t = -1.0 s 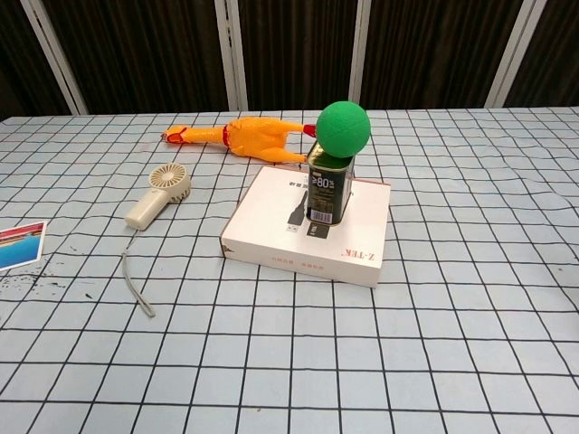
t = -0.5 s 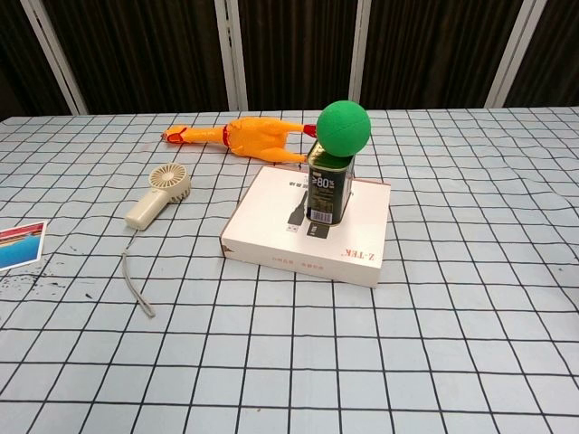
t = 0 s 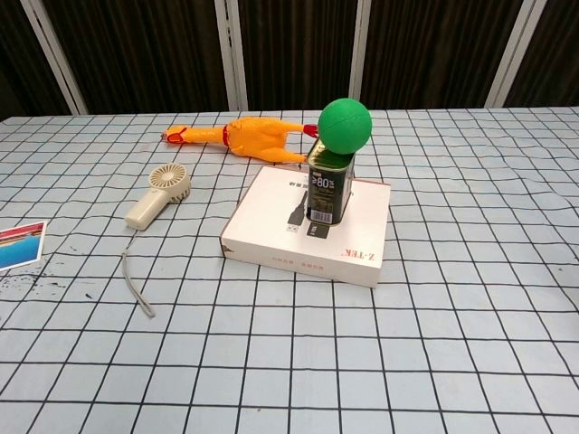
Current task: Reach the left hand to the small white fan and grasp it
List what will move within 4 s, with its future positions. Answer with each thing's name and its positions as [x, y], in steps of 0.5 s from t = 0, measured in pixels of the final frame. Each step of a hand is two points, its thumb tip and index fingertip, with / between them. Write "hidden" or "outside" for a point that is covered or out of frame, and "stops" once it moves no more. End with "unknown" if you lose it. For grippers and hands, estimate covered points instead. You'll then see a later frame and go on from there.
robot hand: outside [35, 209]/[53, 133] [97, 235]/[125, 171] [123, 242]/[148, 187] [130, 240]/[156, 188] [129, 245]/[155, 191] [131, 246]/[157, 191] [119, 232]/[144, 172] [83, 182]/[104, 99]

